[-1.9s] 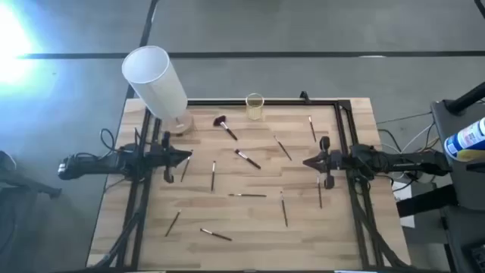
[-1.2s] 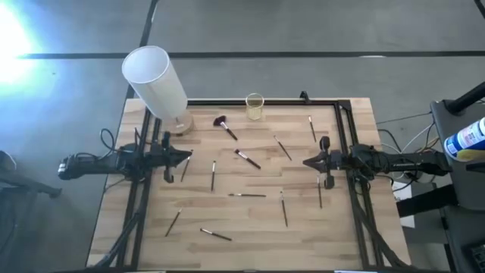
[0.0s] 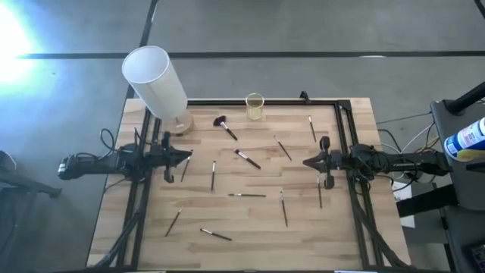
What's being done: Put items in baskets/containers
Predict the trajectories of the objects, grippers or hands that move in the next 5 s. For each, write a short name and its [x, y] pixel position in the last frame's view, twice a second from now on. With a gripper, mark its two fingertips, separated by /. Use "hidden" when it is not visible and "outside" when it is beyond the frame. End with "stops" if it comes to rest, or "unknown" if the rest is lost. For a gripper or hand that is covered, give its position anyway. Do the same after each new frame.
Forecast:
thin black makeup brush: [283, 148] [283, 148] [283, 148] [283, 148] [283, 148] [284, 147] [285, 147] [281, 138] [271, 116] [260, 95] [254, 96]
robot's right gripper: [303, 163]/[303, 163] [309, 156]/[309, 156] [303, 138]/[304, 137] [288, 129]/[288, 129] [283, 127]/[285, 125] [275, 135]/[278, 132] [275, 137]/[276, 136] [273, 133]/[273, 133] [254, 107]/[254, 106] [255, 73]/[255, 73] [250, 84]/[250, 84]

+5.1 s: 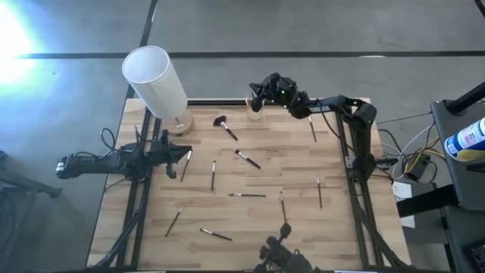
thin black makeup brush: [186, 165] [186, 165] [186, 165] [186, 165] [186, 165] [186, 165] [191, 163] [195, 161] [199, 159] [223, 145] [240, 124]
robot's left gripper: [193, 150]/[193, 150] [193, 150]/[193, 150] [195, 154]/[195, 154] [198, 150]/[198, 150] [194, 151]/[196, 154] [188, 147]/[194, 152] [188, 147]/[194, 151] [193, 149]/[193, 149] [207, 140]/[207, 140] [228, 136]/[228, 136] [247, 98]/[247, 98]
robot's right gripper: [250, 85]/[250, 85] [254, 89]/[256, 87] [265, 108]/[265, 108] [277, 127]/[277, 127] stops

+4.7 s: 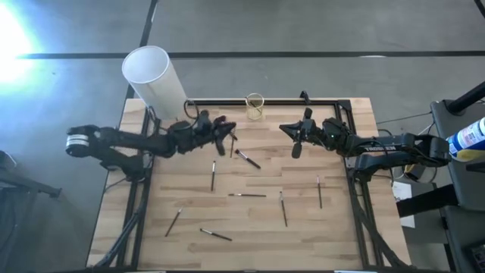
thin black makeup brush: [233, 140] [245, 113] [258, 86] [256, 96] [257, 105] stops
robot's left gripper: [235, 122]/[235, 122] [252, 85]/[252, 85] [258, 69]/[258, 69] [257, 80]/[257, 80] [252, 81]/[253, 83] [245, 109]/[245, 109] [229, 144]/[229, 144] [222, 148]/[222, 148] stops
robot's right gripper: [279, 127]/[279, 127] [279, 127]/[279, 127] [279, 127]/[279, 127] [279, 127]/[279, 127] [279, 127]/[279, 126] [280, 125]/[280, 125] [286, 118]/[286, 118] [283, 129]/[283, 128] [305, 117]/[310, 115] stops

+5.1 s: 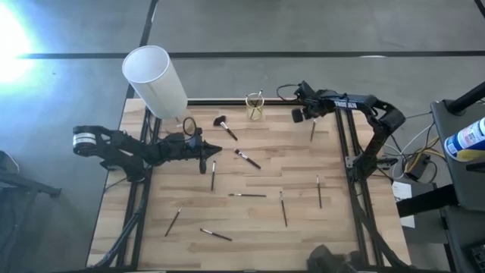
thin black makeup brush: [313, 128] [313, 130] [314, 133] [314, 135] [306, 141] [290, 151] [278, 158] [272, 161] [266, 163] [264, 164] [262, 161]
robot's left gripper: [222, 149]/[222, 149] [222, 149]/[222, 149] [222, 149]/[222, 149] [222, 149]/[222, 149] [222, 149]/[222, 149] [222, 149]/[222, 149] [227, 158]/[228, 160] [247, 163]/[248, 168] [251, 162]/[252, 167] [253, 163]/[253, 167] [253, 166]/[253, 166]
robot's right gripper: [309, 115]/[312, 114] [316, 120]/[320, 119] [313, 131]/[315, 128] [307, 136]/[308, 133] [295, 140]/[295, 140] [284, 150]/[284, 150] [268, 162]/[268, 162] [262, 165]/[262, 165] [258, 167]/[258, 167] stops

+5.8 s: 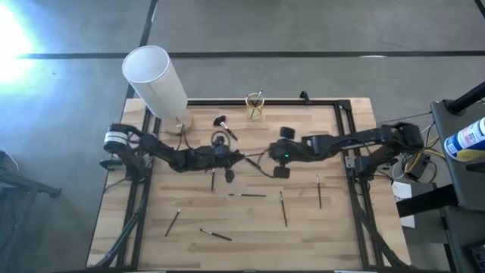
thin black makeup brush: [258, 154] [245, 139] [246, 128] [252, 127] [259, 125] [260, 125] [260, 125] [260, 125] [261, 126] [263, 113] [261, 99]
robot's left gripper: [244, 156]/[244, 156] [230, 143]/[230, 144] [232, 135]/[232, 135] [245, 133]/[245, 133] [244, 132]/[244, 132] [244, 132]/[244, 132] [244, 132]/[244, 133] [244, 132]/[244, 133] [244, 130]/[244, 131] [236, 134]/[237, 138] [223, 145]/[224, 146]
robot's right gripper: [271, 153]/[271, 151] [280, 144]/[280, 144] [283, 137]/[283, 137] [276, 136]/[276, 136] [271, 130]/[271, 129] [265, 126]/[267, 120] [265, 121]/[266, 119] [267, 117]/[269, 114] [267, 118]/[267, 117] [268, 107]/[268, 107] [255, 82]/[255, 82]

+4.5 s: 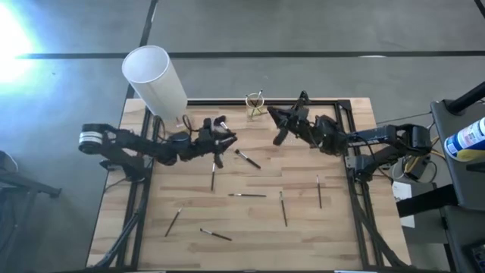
thin black makeup brush: [263, 113] [261, 99] hidden hidden [255, 105] stops
robot's left gripper: [236, 134]/[237, 138] [223, 145]/[224, 146] [223, 145]/[223, 145] [223, 144]/[224, 145] [223, 145]/[224, 146] [223, 146]/[223, 146] [223, 146]/[223, 147] [223, 147]/[223, 147] [221, 144]/[222, 144] stops
robot's right gripper: [268, 107]/[268, 107] [255, 82]/[255, 82] [251, 92]/[251, 92] [252, 94]/[254, 93] [257, 89]/[258, 88] [269, 116]/[269, 116] [264, 145]/[265, 142] [254, 160]/[257, 155] [253, 161]/[256, 156] [251, 170]/[254, 164] [254, 170]/[256, 167]

